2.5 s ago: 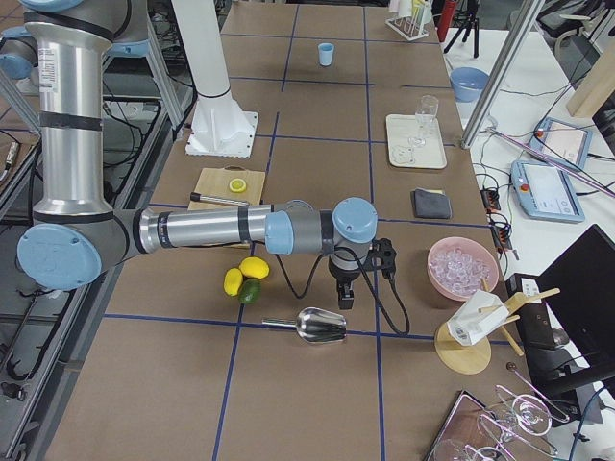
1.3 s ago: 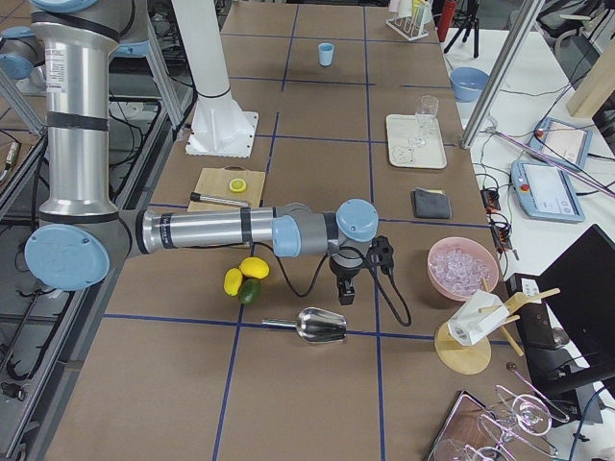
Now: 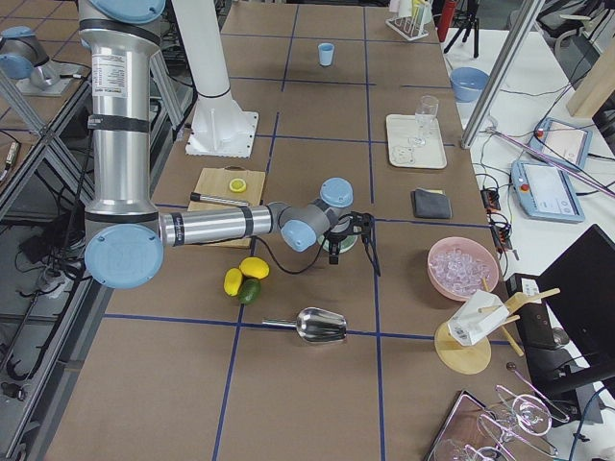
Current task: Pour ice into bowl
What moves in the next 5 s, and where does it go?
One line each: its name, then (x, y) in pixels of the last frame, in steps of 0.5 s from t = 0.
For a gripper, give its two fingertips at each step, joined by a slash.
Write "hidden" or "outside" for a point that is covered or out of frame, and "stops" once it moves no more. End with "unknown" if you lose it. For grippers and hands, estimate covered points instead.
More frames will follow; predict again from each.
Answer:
pale green bowl: (339, 240) (340, 224) (340, 206) (331, 149) (325, 112) stops
robot's left gripper: outside outside outside outside outside outside outside outside (352, 6)/(347, 12) (341, 21)/(337, 28) (324, 20)/(321, 26)
robot's right gripper: (335, 238)/(334, 260) (333, 247)/(333, 255) (337, 220)/(337, 221) (329, 154)/(329, 155) (320, 112)/(320, 112) (320, 113)/(320, 113) (319, 120)/(319, 121) (319, 121)/(318, 122) (330, 111)/(323, 124) (351, 130)/(343, 150) (355, 145)/(349, 166)

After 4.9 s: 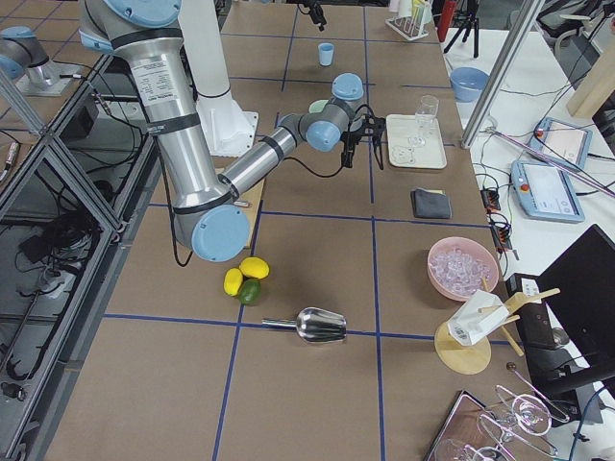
robot's left gripper: (325, 22)/(323, 28) (325, 19)/(323, 26) (320, 28)/(318, 37) (318, 38)/(314, 47) (316, 43)/(313, 52) (317, 45)/(314, 54) (318, 46)/(315, 56) (320, 45)/(318, 55) (323, 45)/(321, 55) (325, 47)/(323, 57) (326, 48)/(325, 58)

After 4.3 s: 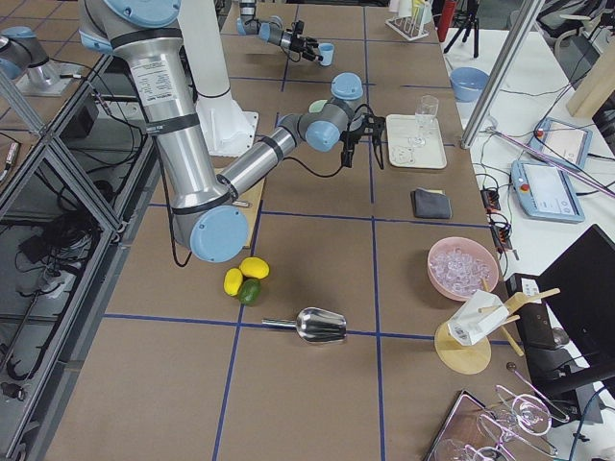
light blue cup: (326, 54) (326, 54) (326, 54) (326, 54) (327, 55) (329, 57) (330, 59) (327, 67) (324, 74) (321, 81) (321, 84)
robot's left gripper: (324, 46)/(323, 57) (326, 47)/(325, 58) (327, 48)/(326, 59) (327, 51)/(326, 62) (329, 51)/(328, 61) (331, 53)/(331, 60) (337, 59)/(334, 67) (339, 66)/(334, 75) (335, 70)/(328, 82) (331, 80)/(323, 92) (332, 87)/(324, 99)

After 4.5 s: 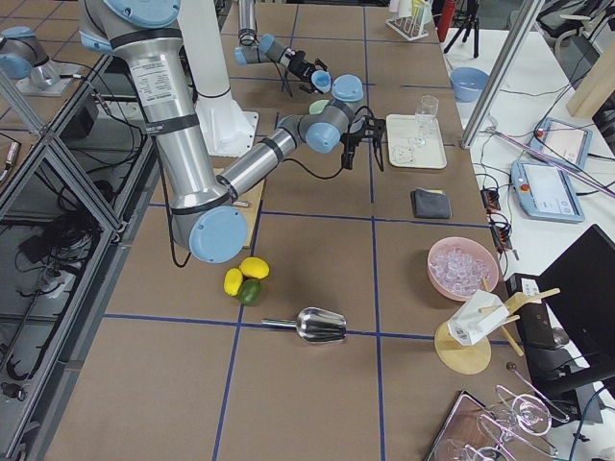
light blue cup: (321, 81) (321, 84) (322, 88) (322, 92) (322, 91) (323, 90) (324, 90) (325, 84) (326, 78) (327, 73) (326, 65)
robot's left gripper: (331, 80)/(323, 92) (332, 87)/(324, 99) (333, 86)/(326, 96) (334, 85)/(328, 93) (334, 89)/(328, 93) (335, 89)/(329, 91) (336, 82)/(330, 86) (337, 75)/(330, 84) (336, 71)/(330, 85) (333, 69)/(329, 83) (330, 62)/(329, 74)

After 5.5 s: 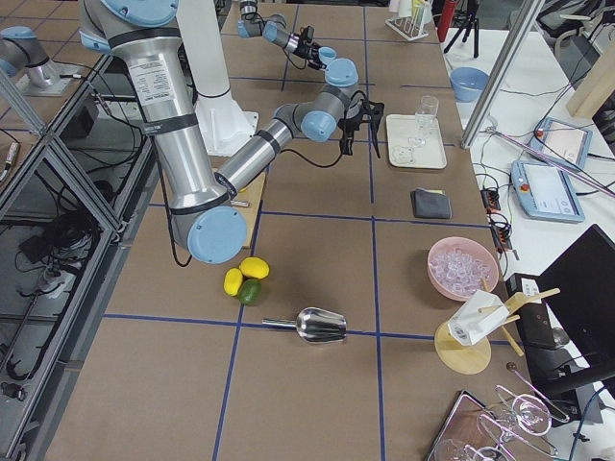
robot's left gripper: (330, 55)/(328, 64) (331, 47)/(331, 56) (332, 44)/(331, 51) (332, 47)/(331, 55) (333, 49)/(333, 57) (333, 49)/(333, 57) (333, 51)/(333, 58) (332, 50)/(332, 60) (332, 48)/(329, 58) (330, 45)/(326, 55) (323, 43)/(318, 53)

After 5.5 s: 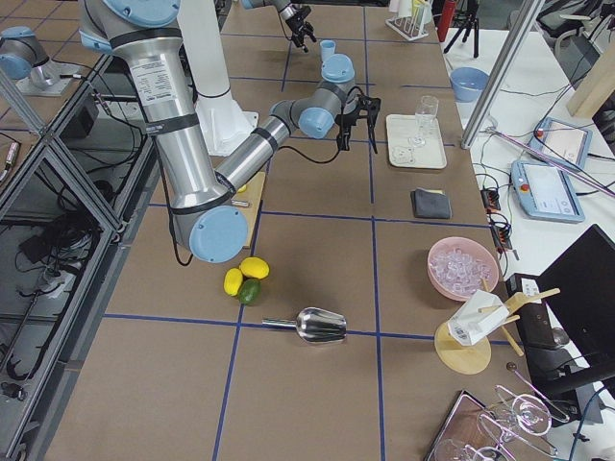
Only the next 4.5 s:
pale green bowl: hidden hidden (325, 113) (325, 113) (325, 113) (325, 113) (325, 115) (330, 135) (336, 155) (339, 169)
robot's left gripper: (315, 40)/(307, 49) (316, 29)/(306, 39) (328, 20)/(318, 30) (338, 14)/(330, 22) (339, 11)/(333, 20) (340, 11)/(333, 20) (340, 10)/(334, 19) (344, 11)/(338, 20) (350, 10)/(346, 17) (350, 6)/(347, 12)
robot's right gripper: (353, 126)/(346, 149) (346, 114)/(339, 136) (331, 102)/(323, 122) (329, 100)/(321, 117) (327, 112)/(320, 127) (323, 116)/(318, 129) (319, 123)/(319, 125) (326, 116)/(326, 118) (332, 144)/(332, 145) (338, 199)/(338, 200)

